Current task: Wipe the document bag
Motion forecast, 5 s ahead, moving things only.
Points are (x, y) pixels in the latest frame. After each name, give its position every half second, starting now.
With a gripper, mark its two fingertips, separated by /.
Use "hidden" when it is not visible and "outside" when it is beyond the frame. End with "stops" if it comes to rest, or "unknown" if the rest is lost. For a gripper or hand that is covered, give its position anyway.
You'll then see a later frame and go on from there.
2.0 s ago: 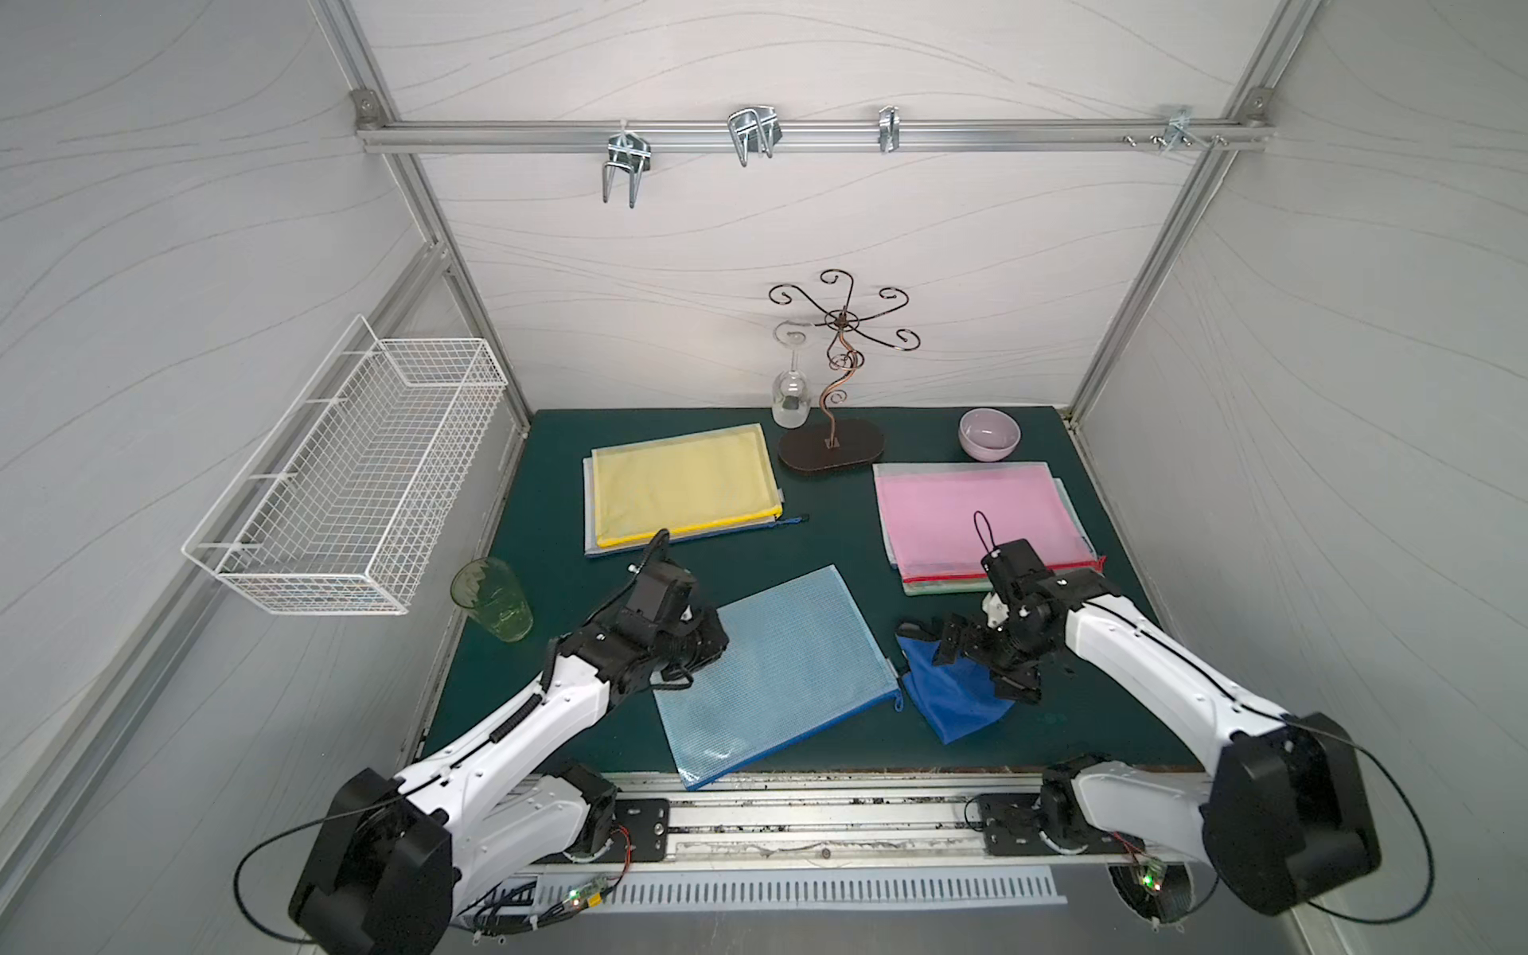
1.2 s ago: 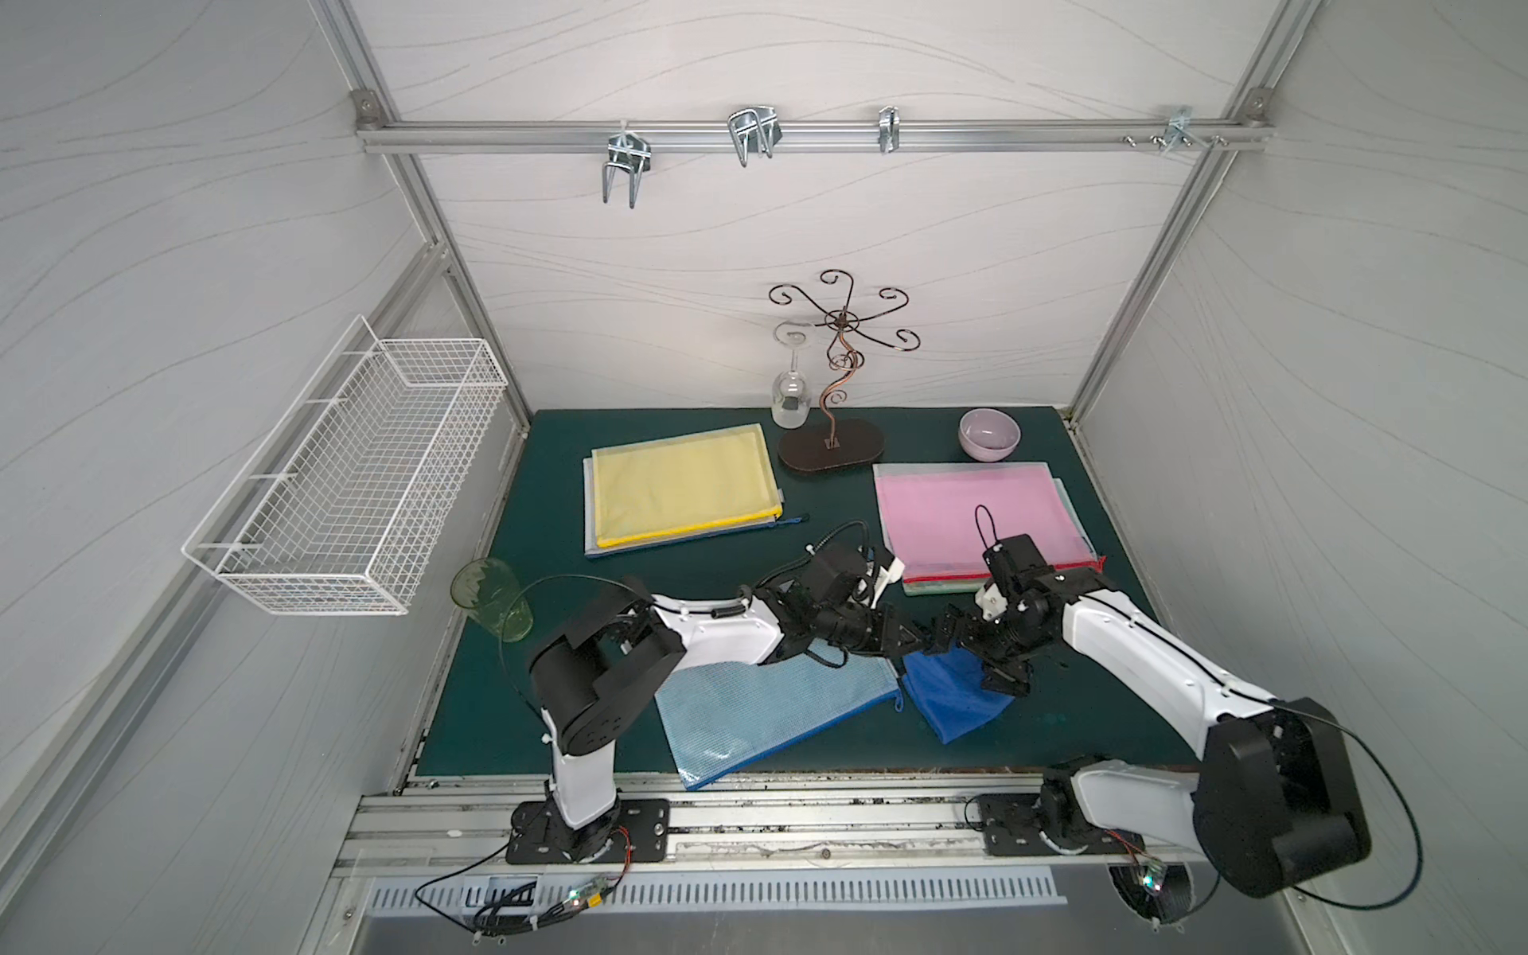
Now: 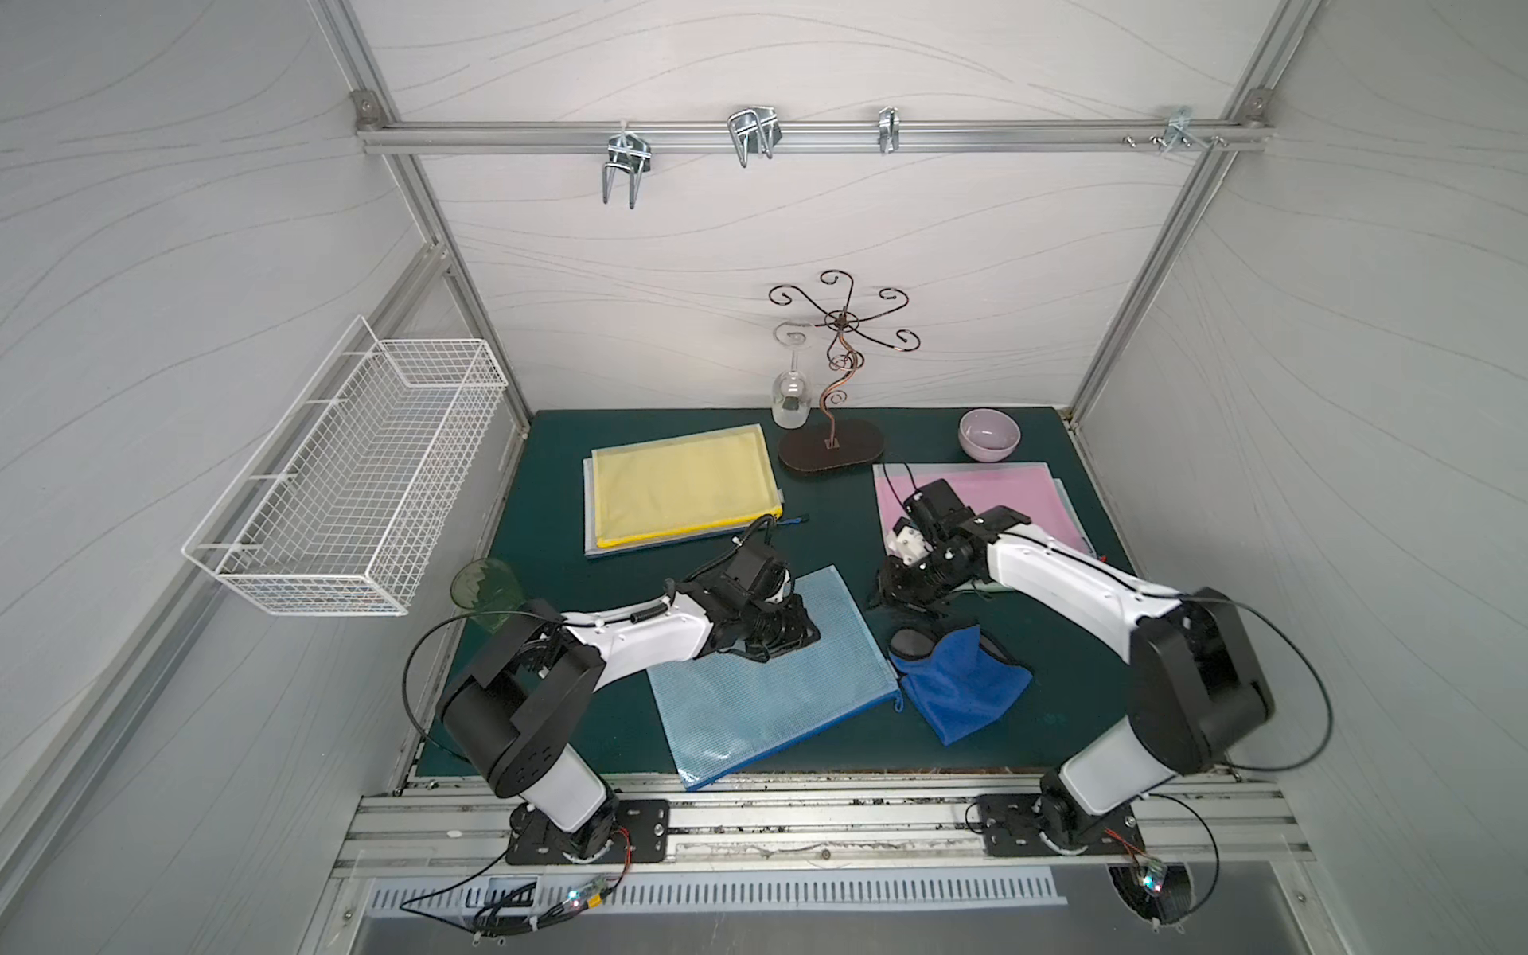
light blue document bag: (766, 671) (766, 671) (765, 670) (782, 635) (837, 563) (926, 538) (964, 522) (970, 517) stops
robot's left gripper: (810, 638)/(821, 634) (783, 659)/(795, 655) (783, 658)/(795, 653) (778, 657)/(792, 652) (743, 613)/(761, 605) (717, 623)/(737, 615) (710, 622)/(730, 614) (717, 614)/(737, 605) (717, 614)/(737, 605) (684, 599)/(710, 582) (635, 579)/(651, 560)
robot's right gripper: (867, 606)/(888, 613) (854, 617)/(876, 622) (839, 632)/(858, 639) (831, 630)/(831, 630) (913, 540)/(913, 540) (993, 509)/(993, 509) (1039, 512)/(1039, 512) (1041, 506)/(1041, 506) (1023, 506)/(1064, 499) (979, 479)/(1034, 479) (830, 547)/(876, 540)

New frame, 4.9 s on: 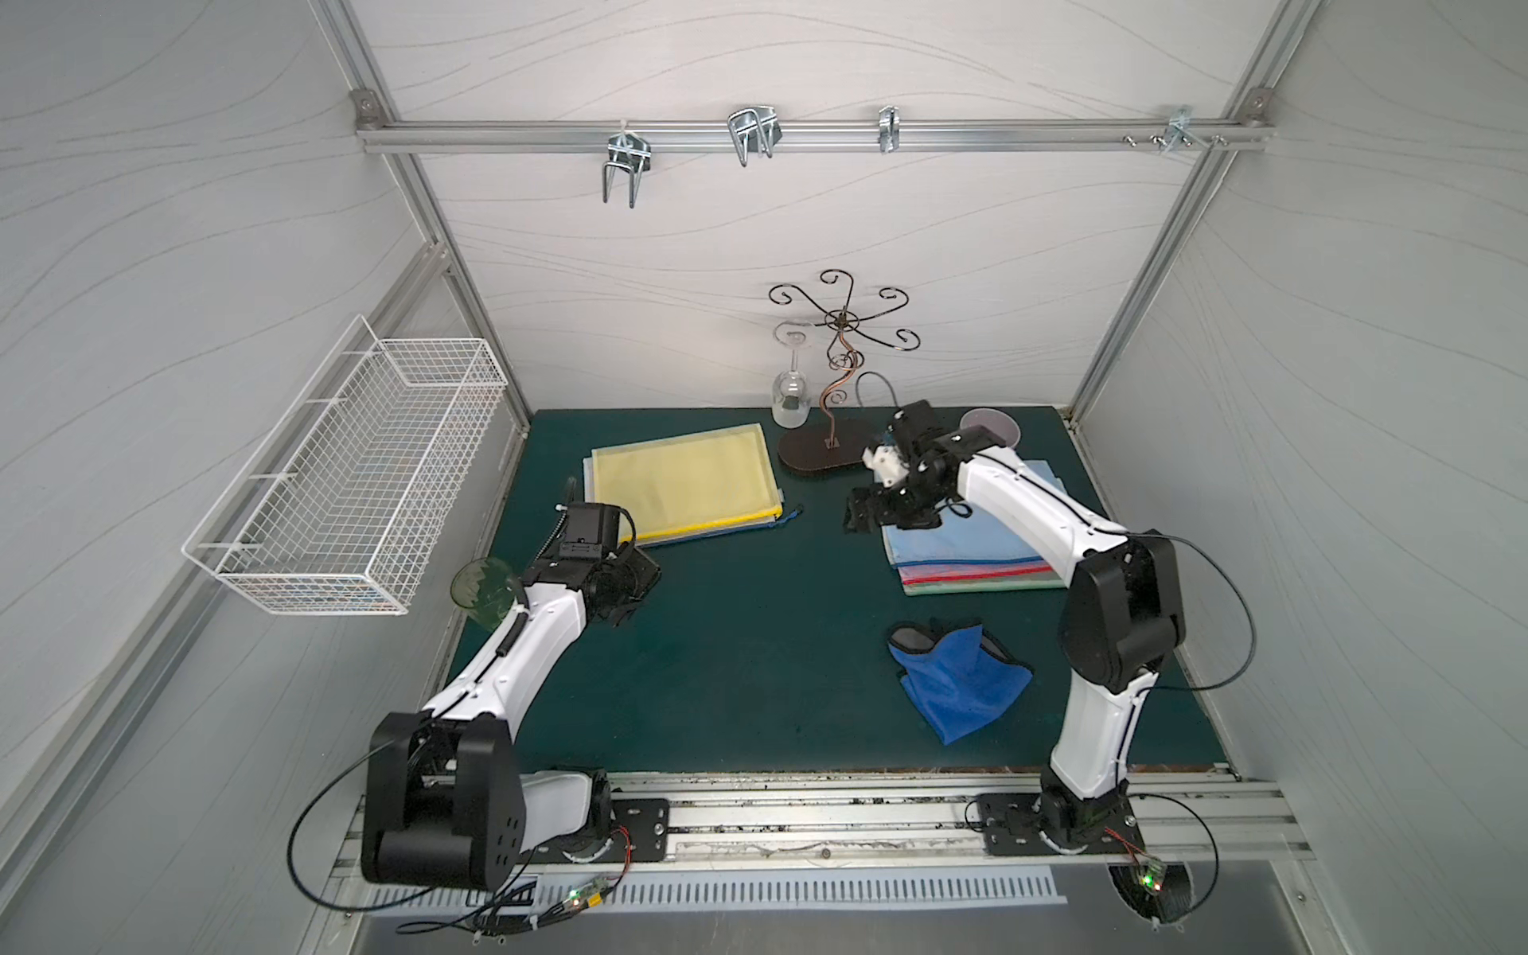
yellow document bag: (683, 485) (683, 485) (683, 485) (683, 485) (689, 479) (694, 474) (700, 477) (716, 513) (738, 609) (767, 636) (771, 640)
robot's left gripper: (642, 591)/(657, 572) (613, 548)/(628, 528) (597, 541)/(614, 521) (596, 546)/(615, 525) (600, 539)/(614, 523) (612, 526)/(613, 525) (620, 529)/(621, 529) (645, 564)/(645, 564) (648, 678)/(648, 678) (666, 713)/(666, 713) (668, 716)/(668, 716)
robot's right gripper: (849, 527)/(897, 523) (834, 545)/(880, 540) (843, 540)/(889, 537) (843, 540)/(888, 540) (839, 537)/(883, 536) (837, 537)/(881, 536) (835, 538)/(878, 538) (830, 549)/(874, 548) (864, 597)/(916, 595) (905, 644)/(963, 641) (913, 665)/(931, 666)

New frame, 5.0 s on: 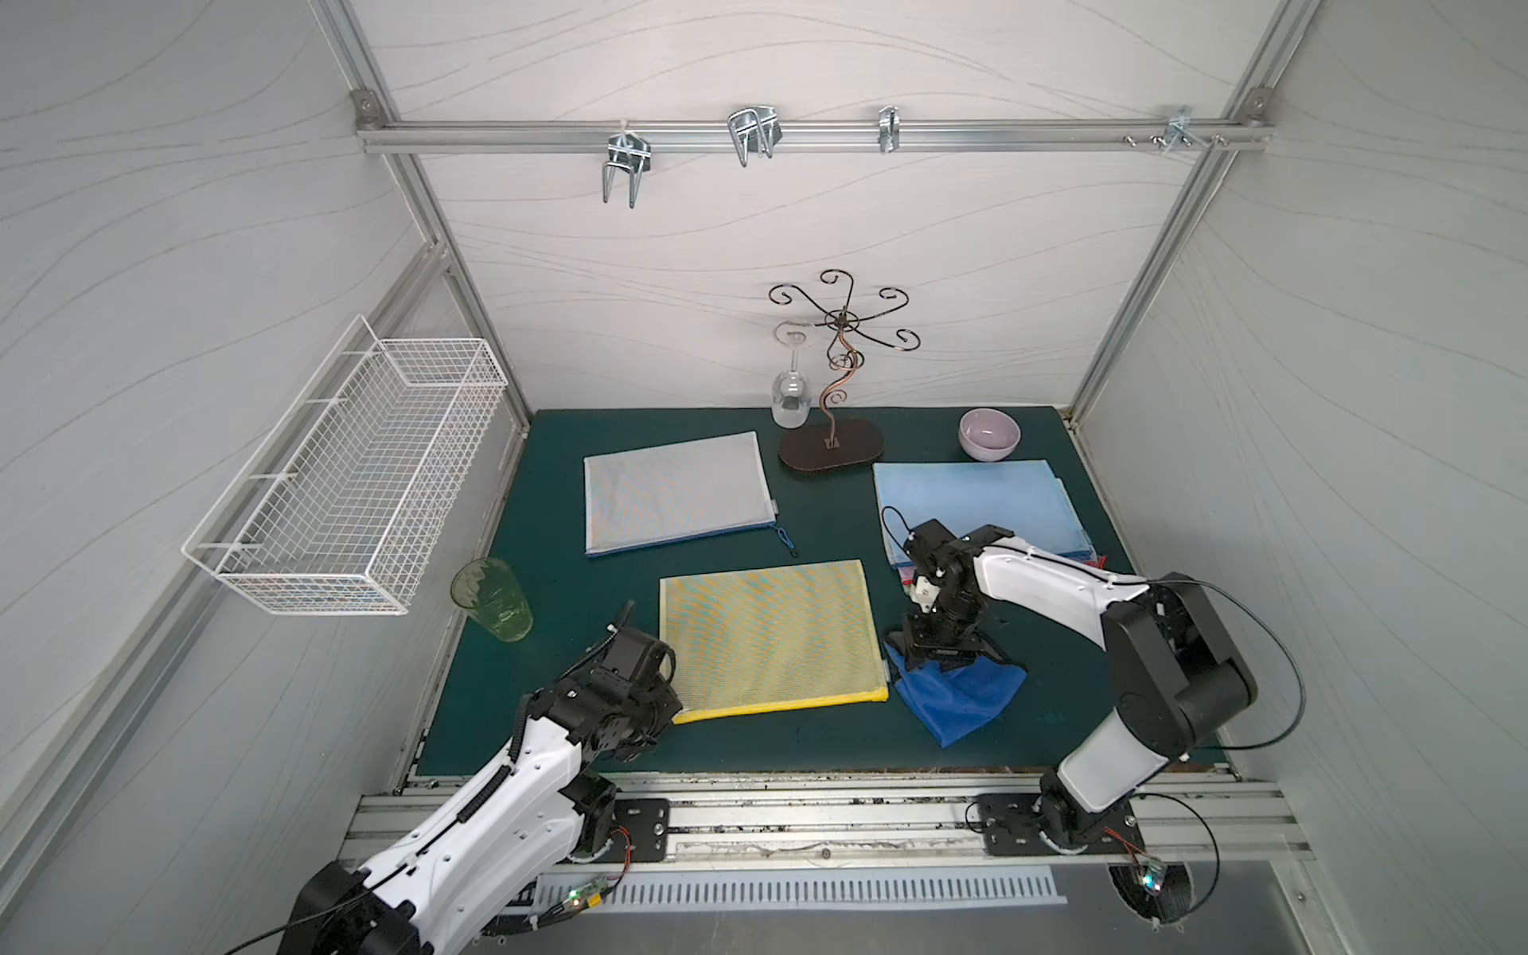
blue cleaning cloth: (955, 683) (930, 652) (886, 652) (859, 654) (864, 639) (819, 599) (736, 628) (773, 586) (736, 578) (739, 616) (818, 627)
robot's right gripper: (909, 666)/(935, 667) (889, 595)/(890, 595) (850, 611)/(851, 611) (846, 650)/(898, 636) (879, 657)/(879, 657) (827, 602)/(829, 601) (746, 636)/(747, 635) (803, 584)/(805, 583) (746, 586)/(747, 585) (839, 591)/(841, 590) (795, 656)/(796, 655)

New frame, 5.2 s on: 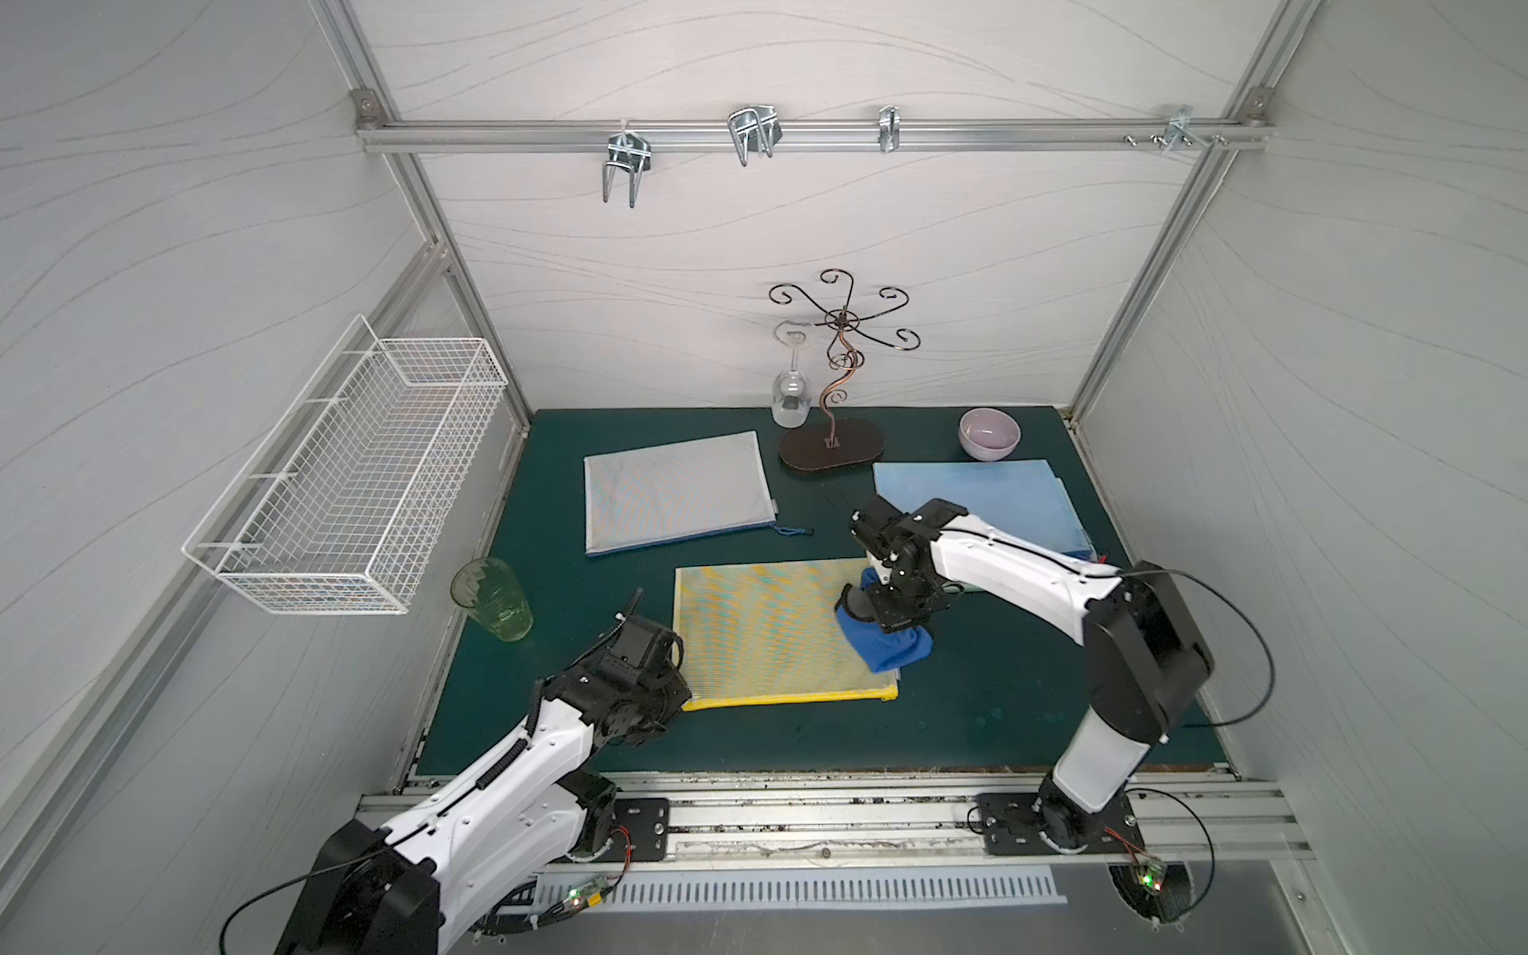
yellow document bag: (783, 635) (783, 635) (783, 635) (784, 635) (785, 635) (786, 635) (778, 630) (705, 598) (608, 559) (679, 609) (752, 649)
blue cleaning cloth: (883, 621) (800, 604) (794, 605) (833, 597) (829, 603) (820, 625) (843, 657) (902, 641) (889, 629) (915, 623) (930, 615)
robot's left gripper: (678, 701)/(678, 701) (679, 700)/(679, 700) (677, 700)/(677, 700) (678, 701)/(678, 701) (678, 700)/(678, 699) (678, 699)/(678, 699) (672, 680)/(672, 680) (610, 579)/(610, 579) (584, 518)/(585, 518) (811, 614)/(811, 614) (854, 621)/(863, 622)
robot's right gripper: (895, 625)/(898, 624) (756, 603)/(758, 602) (876, 594)/(878, 593) (746, 598)/(747, 598) (855, 596)/(857, 595) (757, 631)/(759, 630) (894, 653)/(896, 652) (916, 634)/(918, 634) (889, 631)/(891, 631) (934, 622)/(937, 622) (941, 622)/(943, 622)

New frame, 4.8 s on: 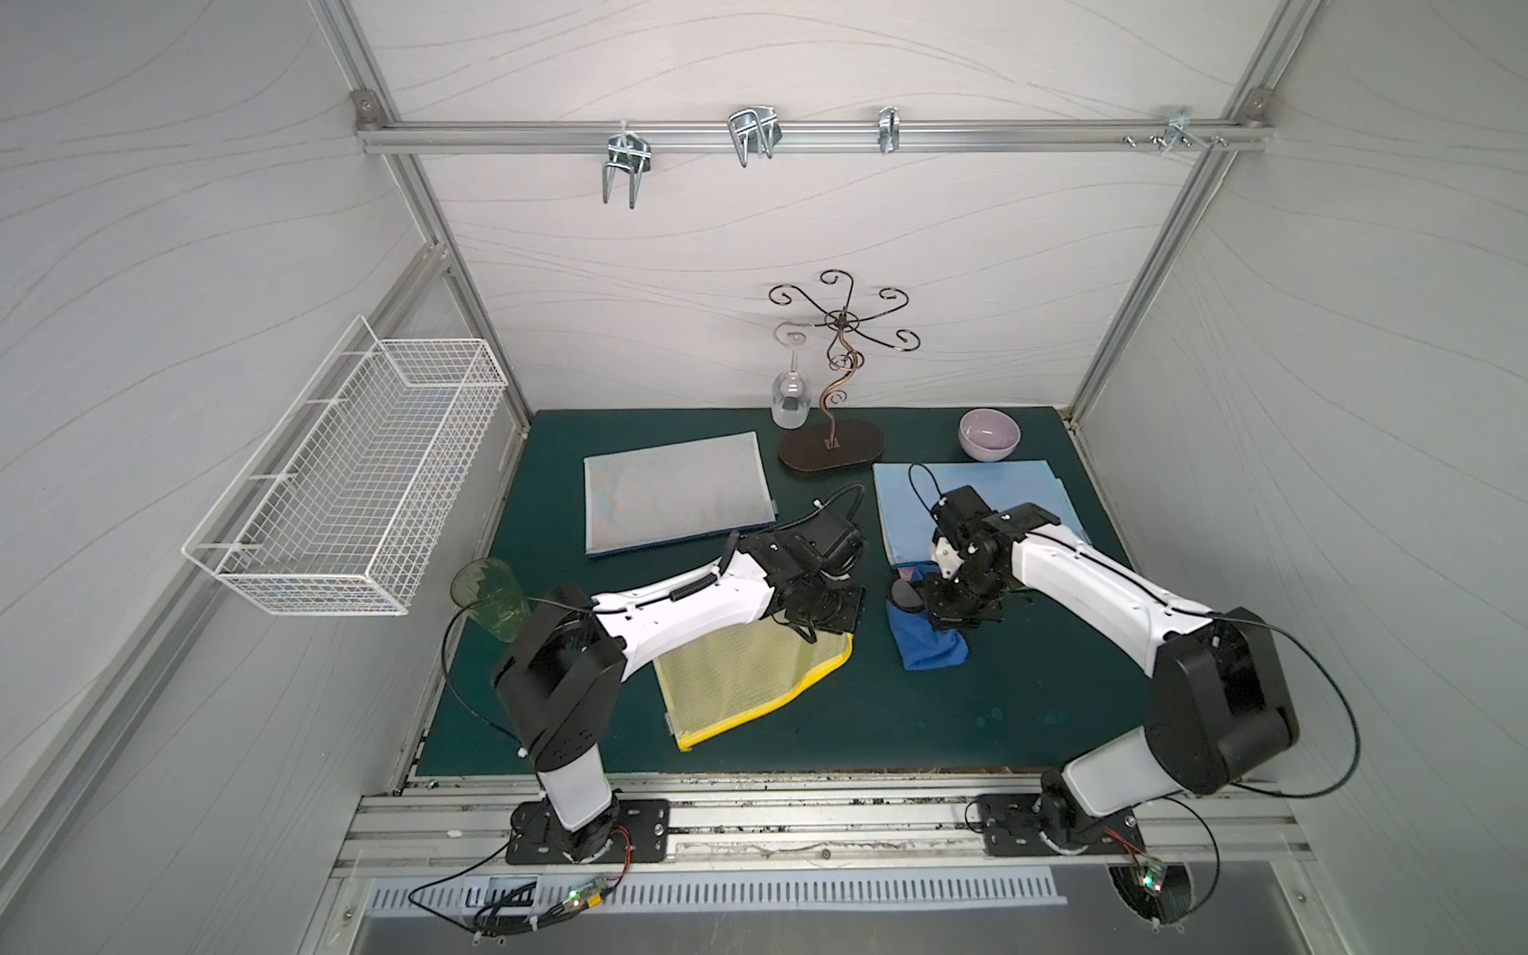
blue cleaning cloth: (926, 618) (909, 613) (820, 618) (730, 623) (727, 608) (821, 571) (748, 667) (864, 614) (729, 619) (849, 595) (927, 634)
robot's left gripper: (852, 617)/(852, 618) (848, 617)/(870, 621) (725, 652)/(725, 652) (696, 694)/(696, 694) stops
robot's right gripper: (937, 624)/(939, 624) (944, 611)/(946, 611) (859, 571)/(861, 571) (735, 612)/(737, 612) (720, 619)/(722, 619) (835, 572)/(837, 571) (765, 669)/(767, 669) (881, 609)/(884, 608) (738, 619)/(740, 619) (889, 575)/(891, 574) (959, 641)/(962, 641)

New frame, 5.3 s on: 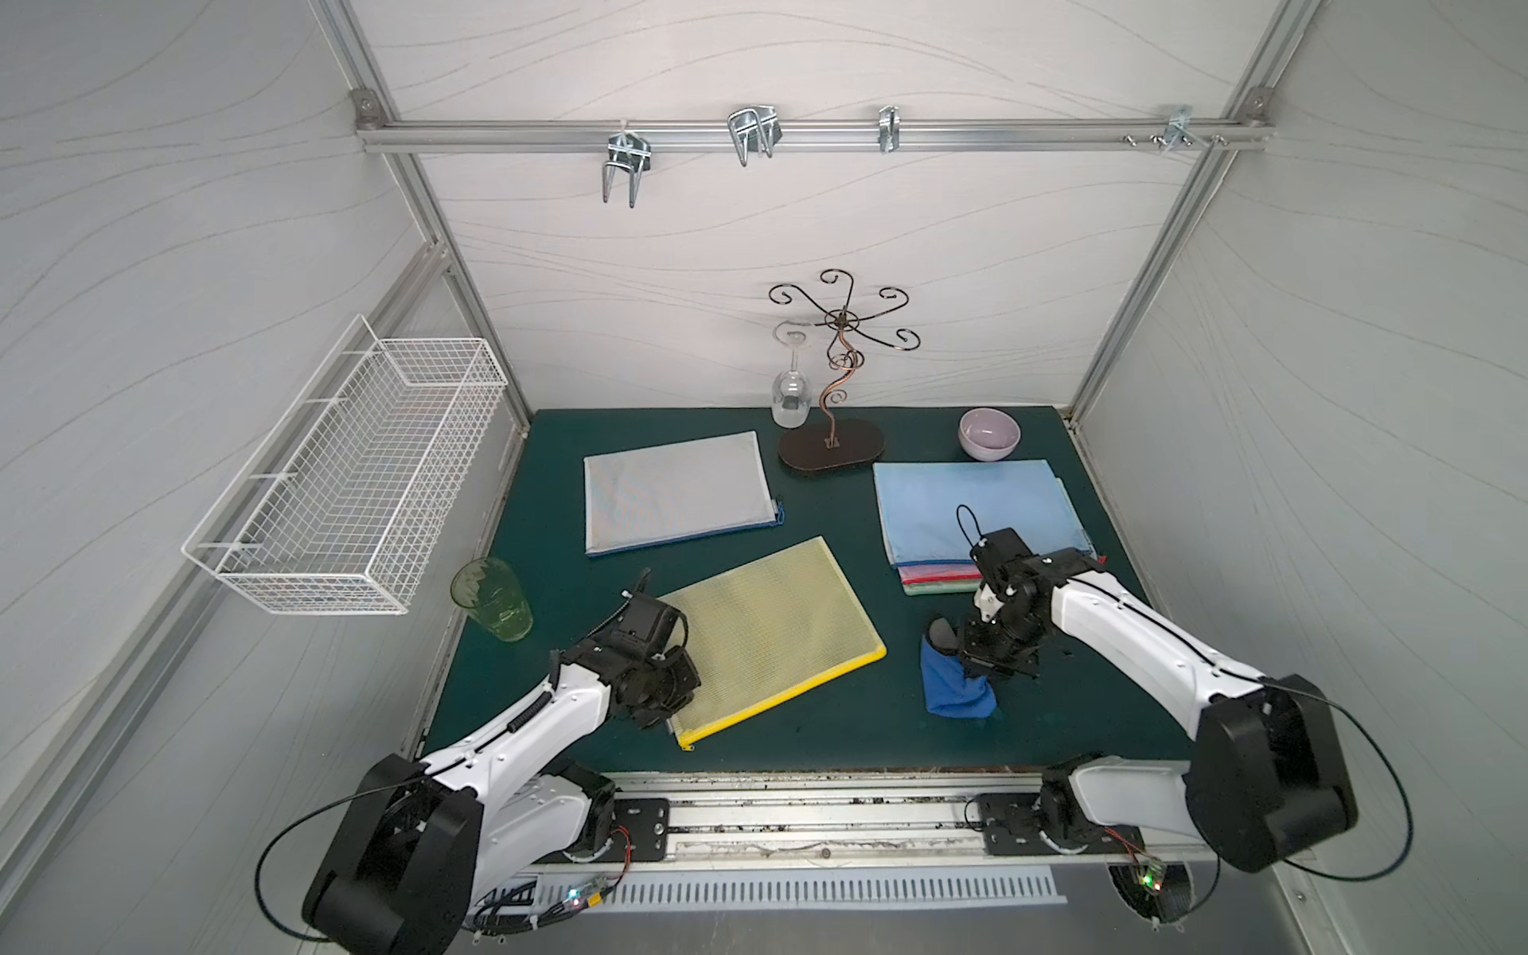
robot's left gripper: (691, 693)/(691, 693) (690, 689)/(690, 689) (710, 647)/(710, 647) (835, 652)/(849, 655) (899, 679)/(914, 687) (918, 691)/(934, 702) (922, 683)/(938, 692) (902, 685)/(918, 696) (882, 648)/(899, 656) (782, 658)/(798, 657) (794, 655)/(812, 654)
robot's right gripper: (969, 673)/(972, 674) (945, 657)/(1001, 687) (942, 667)/(1001, 693) (928, 669)/(985, 692) (921, 652)/(966, 677) (924, 648)/(964, 672) (954, 632)/(1003, 662) (983, 618)/(1025, 648) (956, 605)/(973, 615) (860, 608)/(881, 614) (863, 623)/(888, 629)

